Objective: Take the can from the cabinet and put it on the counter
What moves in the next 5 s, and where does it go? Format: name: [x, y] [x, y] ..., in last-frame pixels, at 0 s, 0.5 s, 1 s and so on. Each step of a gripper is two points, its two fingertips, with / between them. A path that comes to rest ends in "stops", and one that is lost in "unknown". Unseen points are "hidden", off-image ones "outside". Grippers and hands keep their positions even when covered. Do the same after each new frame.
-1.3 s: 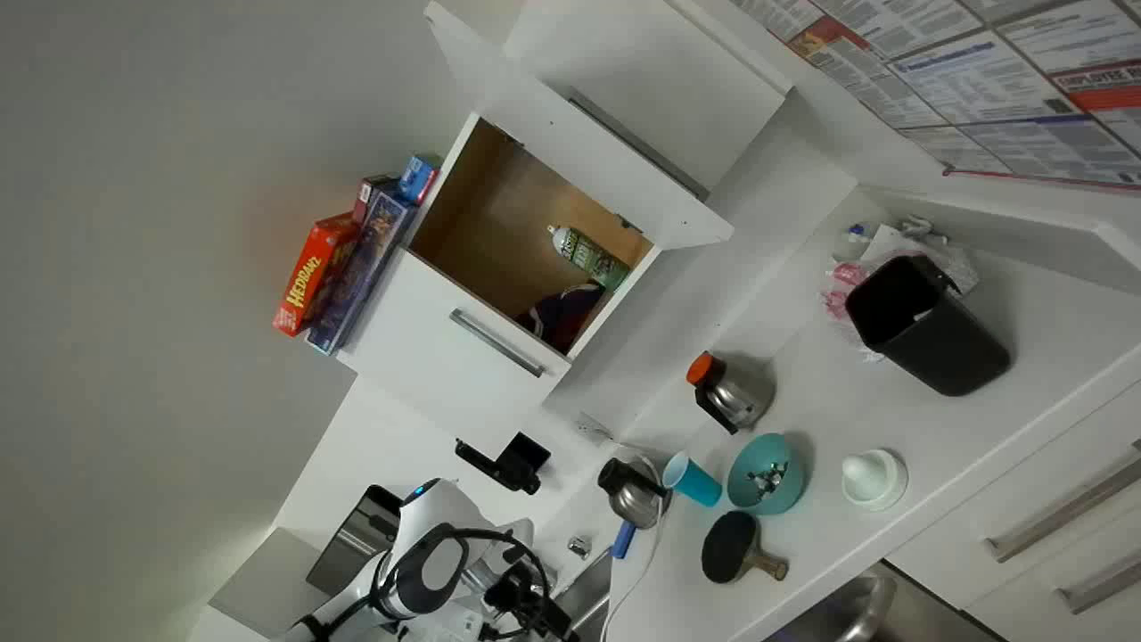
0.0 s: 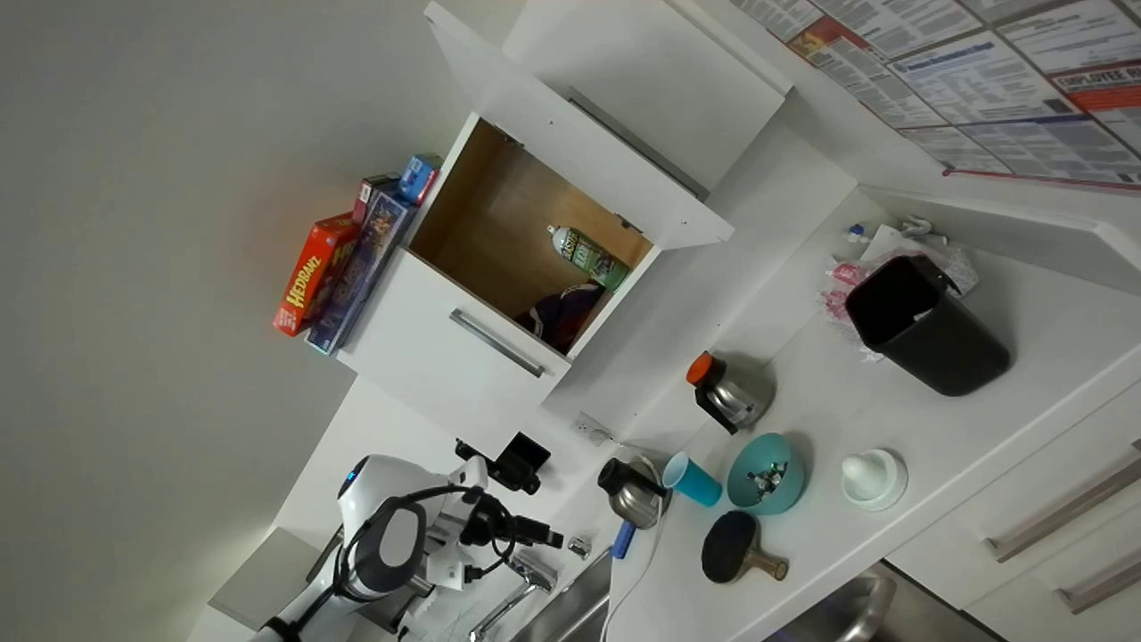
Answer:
gripper: [561, 541]/[534, 540] [537, 479]/[512, 487] [534, 464]/[509, 472] [524, 379]/[504, 391] [525, 325]/[508, 340] [529, 316]/[512, 331] [532, 301]/[517, 319] [541, 278]/[526, 299] [548, 269]/[535, 294] [558, 259]/[546, 284] [567, 258]/[556, 283]

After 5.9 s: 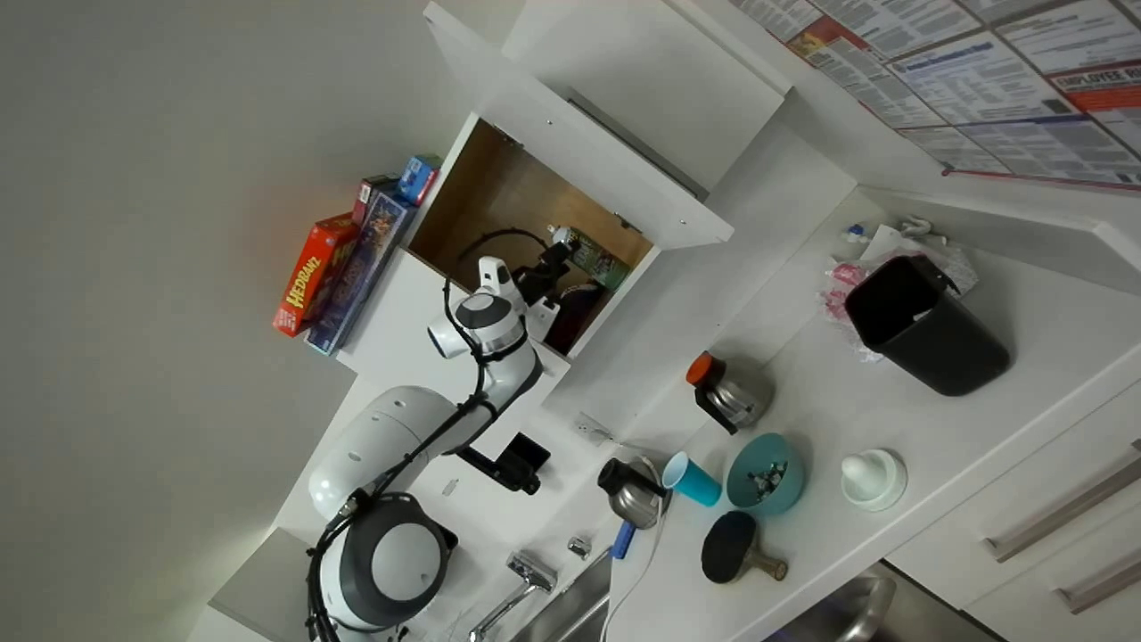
green spray can: [590, 259] [590, 259] [590, 258] [584, 257] [565, 259] [557, 282] [571, 330] [586, 360] [595, 376] [596, 419] [572, 460]
gripper: [575, 245]/[565, 267] [577, 242]/[569, 263] [579, 241]/[573, 257] [572, 241]/[566, 257] [548, 238]/[542, 253] [538, 263]/[535, 275] [556, 318]/[552, 327] [574, 347]/[566, 356] [584, 359]/[576, 368] [586, 401]/[575, 412] [557, 446]/[544, 464]

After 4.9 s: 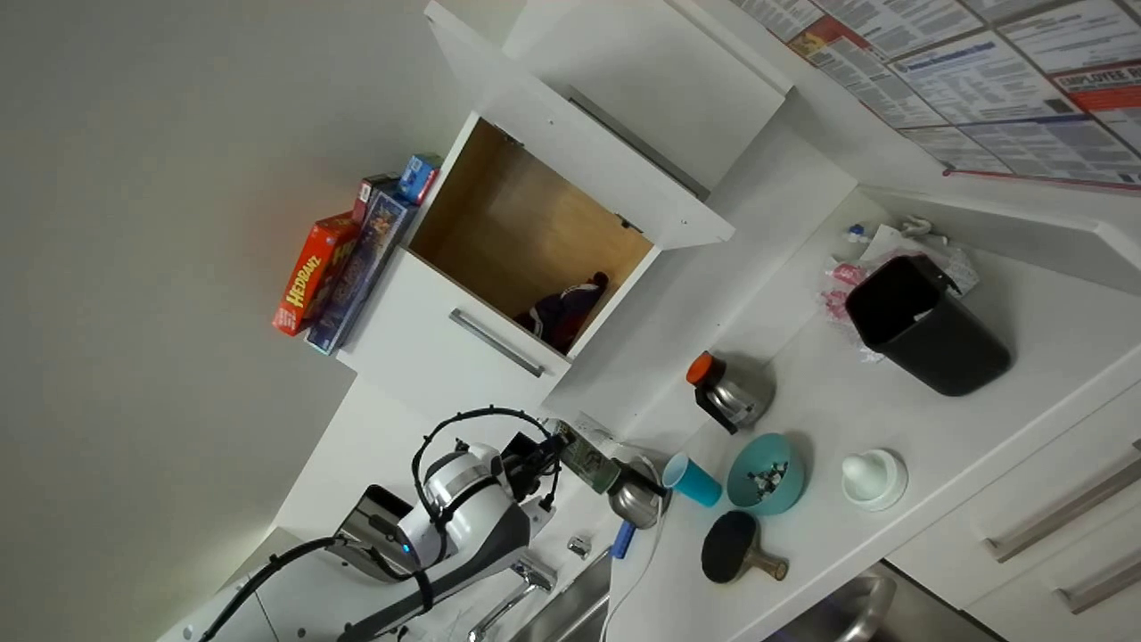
green spray can: [581, 458] [546, 465] [557, 485] [566, 509] [573, 520] [580, 522] [588, 523] [594, 522] [586, 510] [579, 498] [582, 495]
gripper: [569, 438]/[557, 455] [535, 448]/[521, 468] [546, 457]/[531, 477] [559, 491]/[544, 513] [562, 490]/[546, 512] [564, 496]/[548, 516] [585, 498]/[569, 518] [590, 501]/[574, 521] [573, 483]/[560, 505] [560, 468]/[547, 490] [574, 476]/[561, 498]

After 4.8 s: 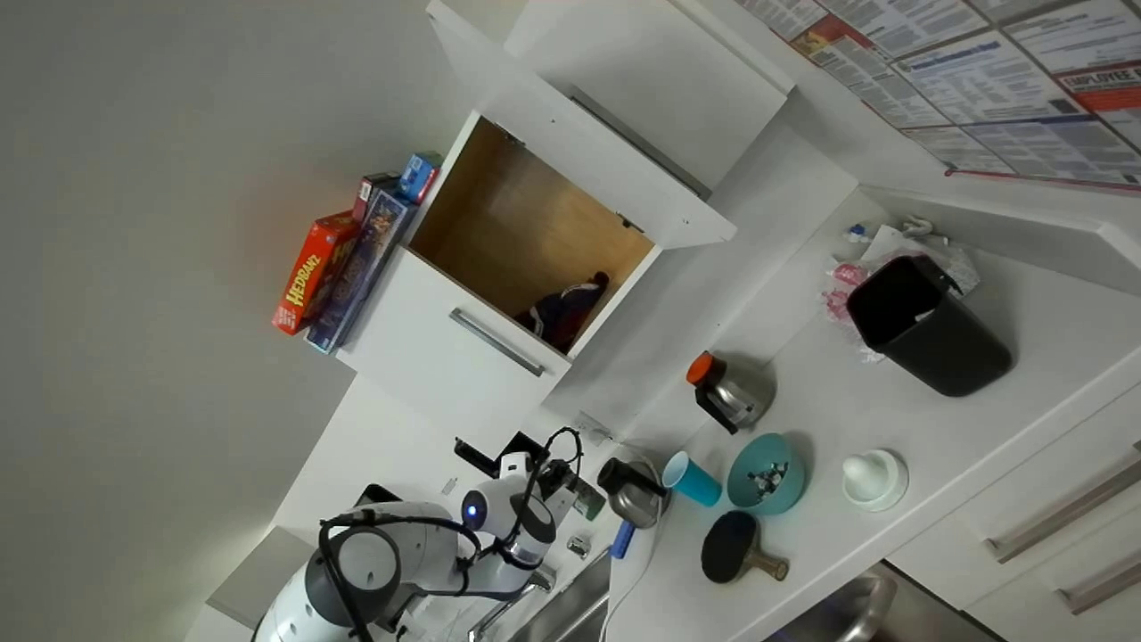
green spray can: [574, 490] [594, 503] [614, 514] [634, 521] [646, 523] [644, 515] [634, 521] [632, 535] [643, 550] [649, 544] [647, 542]
gripper: [566, 469]/[553, 491] [582, 483]/[569, 504] [608, 492]/[594, 512] [628, 495]/[613, 514] [639, 496]/[625, 515] [636, 492]/[623, 510] [623, 494]/[611, 511] [621, 514]/[609, 526] [632, 533]/[620, 540] [637, 530]/[625, 536] [612, 524]/[599, 534]

